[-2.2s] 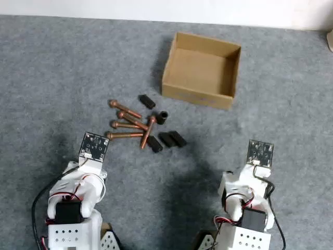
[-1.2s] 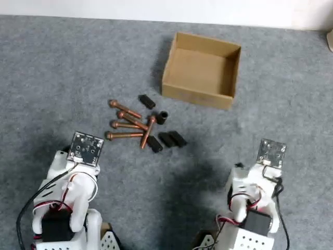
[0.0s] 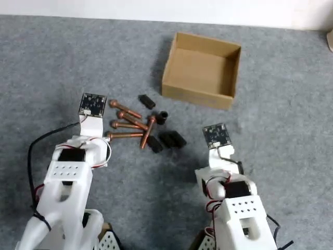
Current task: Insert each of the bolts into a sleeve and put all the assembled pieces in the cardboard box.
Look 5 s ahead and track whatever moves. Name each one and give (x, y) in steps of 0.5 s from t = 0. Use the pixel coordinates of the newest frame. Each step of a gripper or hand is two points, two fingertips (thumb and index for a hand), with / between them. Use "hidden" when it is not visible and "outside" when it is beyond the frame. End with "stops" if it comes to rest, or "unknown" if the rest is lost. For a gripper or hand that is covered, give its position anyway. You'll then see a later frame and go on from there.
right gripper: (204, 171)/(210, 169) (203, 169)/(209, 168) (201, 167)/(208, 165) (170, 144)/(182, 138) (166, 145)/(180, 136) (165, 145)/(180, 137) (166, 145)/(181, 138) (169, 144)/(181, 140) (173, 149)/(183, 146) (177, 154)/(186, 151) (178, 156)/(188, 153)

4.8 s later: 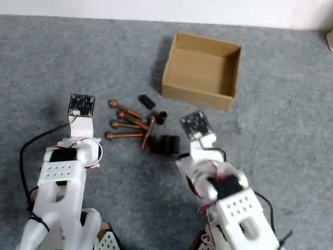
black sleeve: (175, 144) hidden hidden hidden hidden hidden hidden (184, 139) hidden hidden hidden
left gripper: (83, 146)/(88, 146) (83, 146)/(88, 146) (83, 146)/(88, 146) (83, 146)/(88, 146) (83, 146)/(88, 146) (83, 146)/(88, 146) (82, 133)/(88, 133) (99, 116)/(108, 113) (105, 106)/(118, 101) (107, 106)/(121, 98) (113, 108)/(125, 101)
right gripper: (180, 157)/(188, 154) (176, 153)/(187, 150) (173, 149)/(187, 147) (171, 146)/(185, 144) (170, 145)/(184, 143) (171, 143)/(182, 141) (178, 142)/(189, 141) (179, 138)/(190, 137) (179, 143)/(189, 141) stops

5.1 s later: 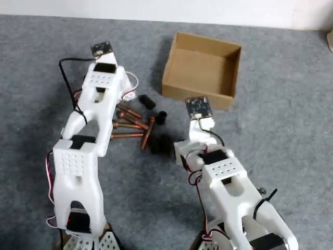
copper bolt: (125, 109) (126, 110) (125, 109) (123, 107) (123, 109) (124, 109) (127, 110) (140, 111) (151, 119) (151, 122) (151, 125)
copper bolt: (133, 121) (133, 121) (132, 121) (127, 125) (123, 128) (125, 128) hidden hidden (124, 128) stops
copper bolt: (126, 125) (126, 125) (127, 126) (127, 130) (128, 134) (128, 134) (128, 134) hidden (128, 134) hidden hidden
black sleeve: hidden hidden hidden hidden (186, 135) (183, 132) (177, 133) (173, 136) (163, 142) stops
left gripper: (114, 109)/(126, 102) (115, 114)/(127, 108) (117, 112)/(127, 107) (119, 107)/(125, 105) (119, 103)/(126, 103) (119, 103)/(127, 103) (122, 104)/(132, 102) (137, 104)/(148, 100) (146, 110)/(157, 108) (147, 115)/(156, 112) (147, 118)/(157, 114)
right gripper: (178, 144)/(189, 143) (178, 144)/(189, 143) (178, 144)/(189, 143) (179, 142)/(190, 139) (180, 135)/(191, 131) (177, 131)/(188, 127) (170, 132)/(181, 128) (166, 135)/(177, 131) (157, 141)/(166, 135) stops

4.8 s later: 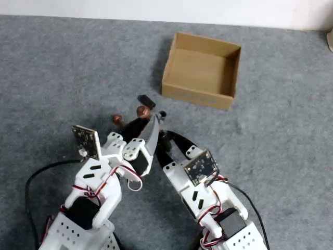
copper bolt: (150, 125) (153, 124) (153, 127) (153, 130) (153, 130) (162, 133) (162, 134) (166, 144) (166, 144) (172, 142) (198, 131)
black sleeve: (164, 141) (164, 141) (165, 140) (166, 140) (166, 140) (165, 141) (165, 141) (165, 142) (165, 142) (171, 140) (195, 135)
left gripper: (146, 119)/(156, 115) (149, 117)/(159, 113) (149, 120)/(159, 115) (149, 123)/(159, 118) (149, 124)/(159, 119) (158, 126)/(168, 124) (158, 127)/(168, 124) (155, 133)/(194, 138) (143, 129)/(170, 130) (116, 123)/(124, 120) (115, 120)/(122, 119)
right gripper: (158, 139)/(168, 134) (158, 139)/(169, 134) (159, 139)/(169, 133) (159, 138)/(170, 133) (160, 138)/(171, 133) (160, 140)/(171, 134) (160, 140)/(171, 134) (160, 140)/(171, 134) (160, 140)/(171, 134) (165, 137)/(176, 133) (191, 125)/(203, 122)

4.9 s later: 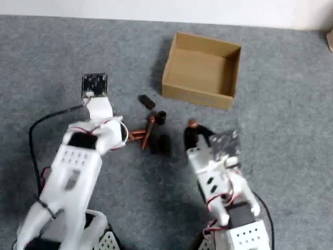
copper bolt: (196, 137) (210, 105) (221, 80) (223, 82) (223, 83) hidden hidden (222, 84) stops
black sleeve: (195, 135) hidden hidden hidden (224, 85) hidden hidden (222, 84) stops
right gripper: (188, 131)/(200, 128) (204, 100)/(214, 98) (216, 76)/(226, 75) (218, 78)/(229, 78) (215, 77)/(231, 77) (190, 79)/(206, 76) (166, 117)/(182, 110) (164, 147)/(178, 138) (159, 141)/(174, 133) (156, 131)/(171, 124) (154, 123)/(168, 118)
human hand: outside outside (309, 248)/(276, 246) (307, 248)/(297, 243) outside outside outside outside outside outside outside

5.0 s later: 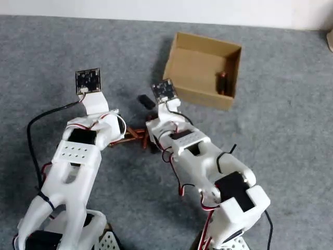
copper bolt: (126, 127) (126, 127) (126, 127) (126, 127) (126, 127) (126, 127) (126, 127) (126, 127) (125, 127) (121, 127) (119, 127)
left gripper: (112, 117)/(119, 115) (111, 116)/(119, 113) (111, 116)/(119, 113) (111, 116)/(119, 113) (111, 116)/(119, 113) (111, 116)/(119, 113) (112, 118)/(122, 115) (113, 124)/(125, 118) (114, 128)/(126, 122) (114, 128)/(123, 124) (115, 127)/(122, 124)
right gripper: (154, 123)/(168, 118) (154, 122)/(164, 118) (192, 151)/(202, 146) (205, 158)/(213, 152) stops

